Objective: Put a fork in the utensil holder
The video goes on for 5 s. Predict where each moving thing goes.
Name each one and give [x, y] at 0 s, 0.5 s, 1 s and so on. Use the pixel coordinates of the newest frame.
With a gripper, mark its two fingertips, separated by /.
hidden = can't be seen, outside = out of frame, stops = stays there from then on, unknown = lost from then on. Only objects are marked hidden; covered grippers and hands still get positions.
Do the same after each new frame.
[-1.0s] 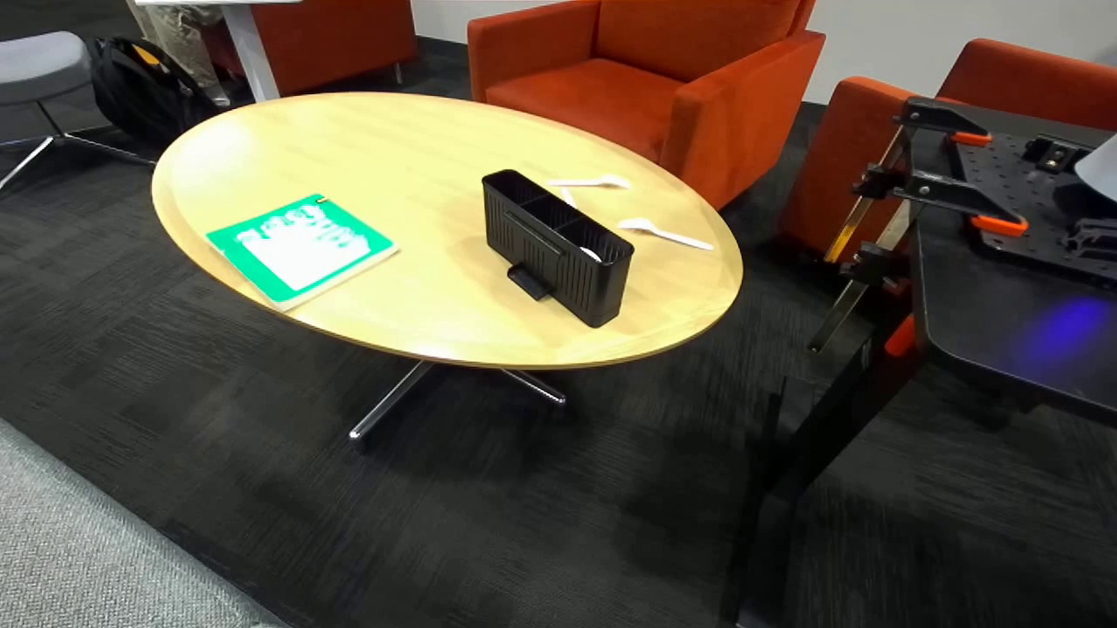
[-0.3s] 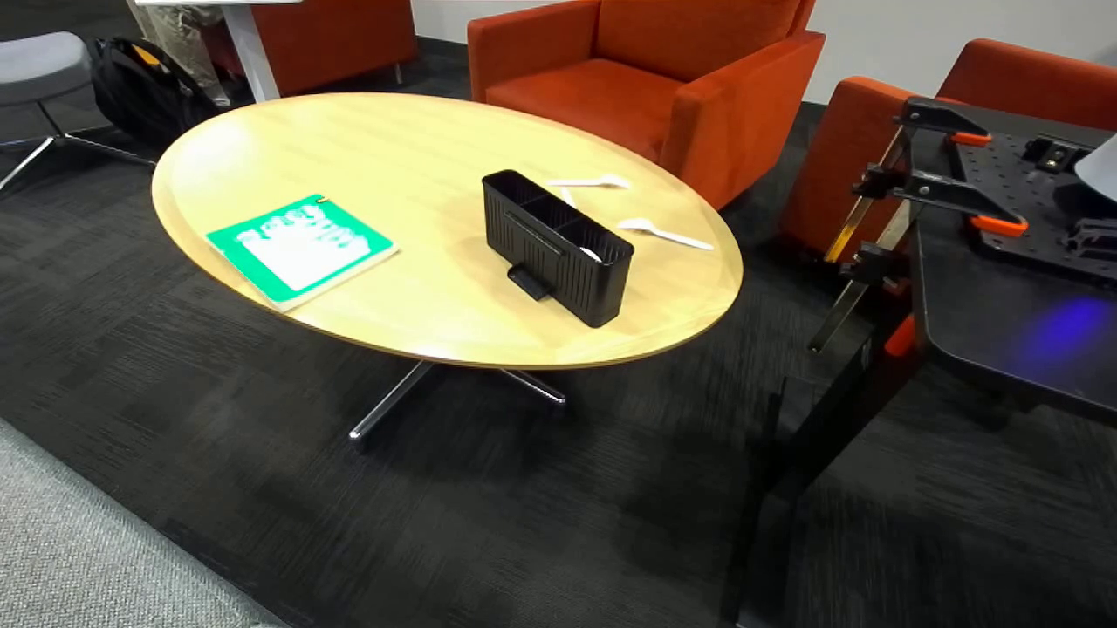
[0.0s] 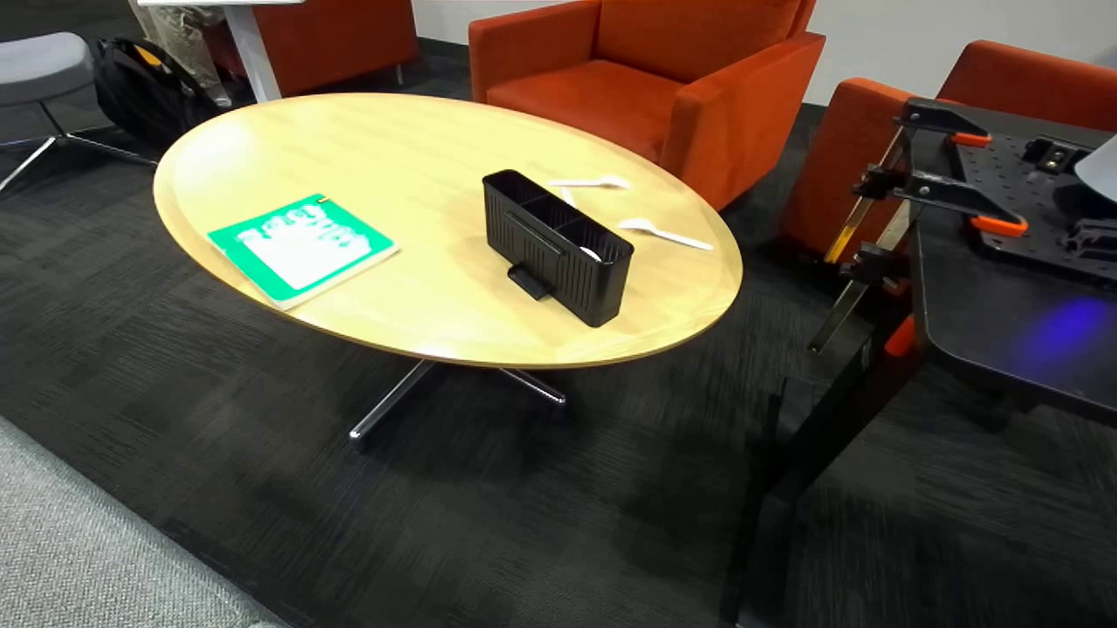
white plastic fork: [571, 211] [571, 211] [571, 211] [571, 211] [571, 211] [571, 211] [571, 211] [571, 211] [571, 211] [569, 203] [578, 133]
gripper: outside outside [654, 47]/[595, 48] [635, 110]/[575, 109] [631, 116]/[571, 115] [621, 157]/[568, 154] [606, 189]/[556, 186] [600, 203]/[553, 201] [582, 212]/[562, 211] [572, 202]/[569, 202] [577, 133]/[574, 133]

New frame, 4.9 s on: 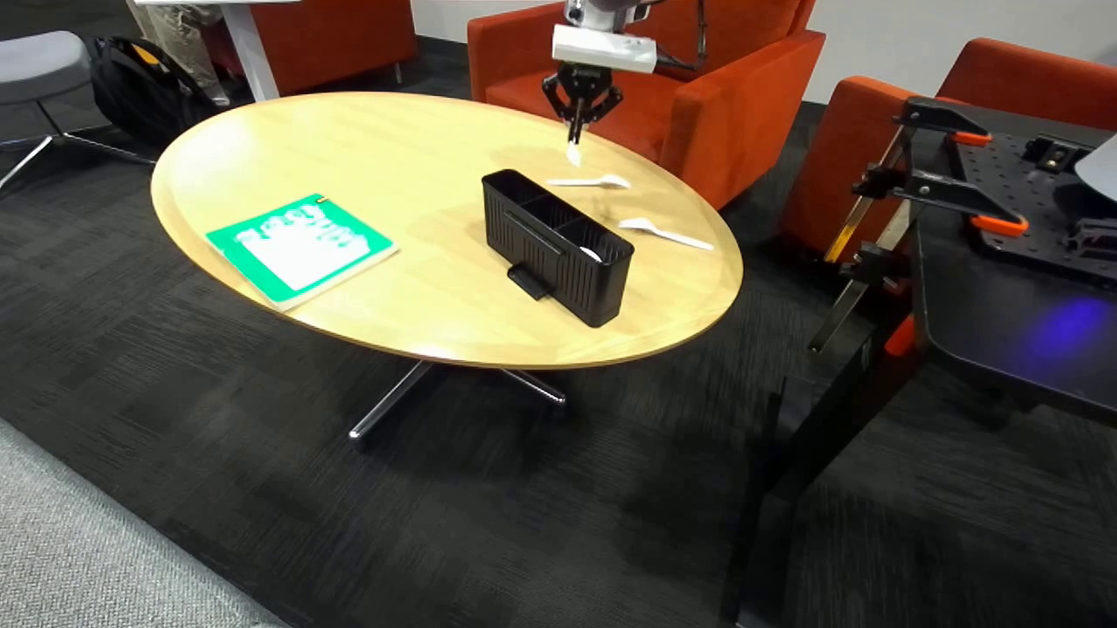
white plastic fork: [574, 143] [602, 69] [584, 62] [563, 59] [534, 79] [514, 121] [511, 158] [514, 188] [517, 215] stops
gripper: [575, 143]/[572, 143] [599, 80]/[596, 80] [612, 48]/[609, 47] [577, 61]/[574, 59] [528, 99]/[525, 97] [510, 134]/[507, 132] [508, 176]/[505, 174] [514, 191]/[499, 182] [527, 189]/[487, 163] [539, 157]/[486, 125] [570, 105]/[510, 72]

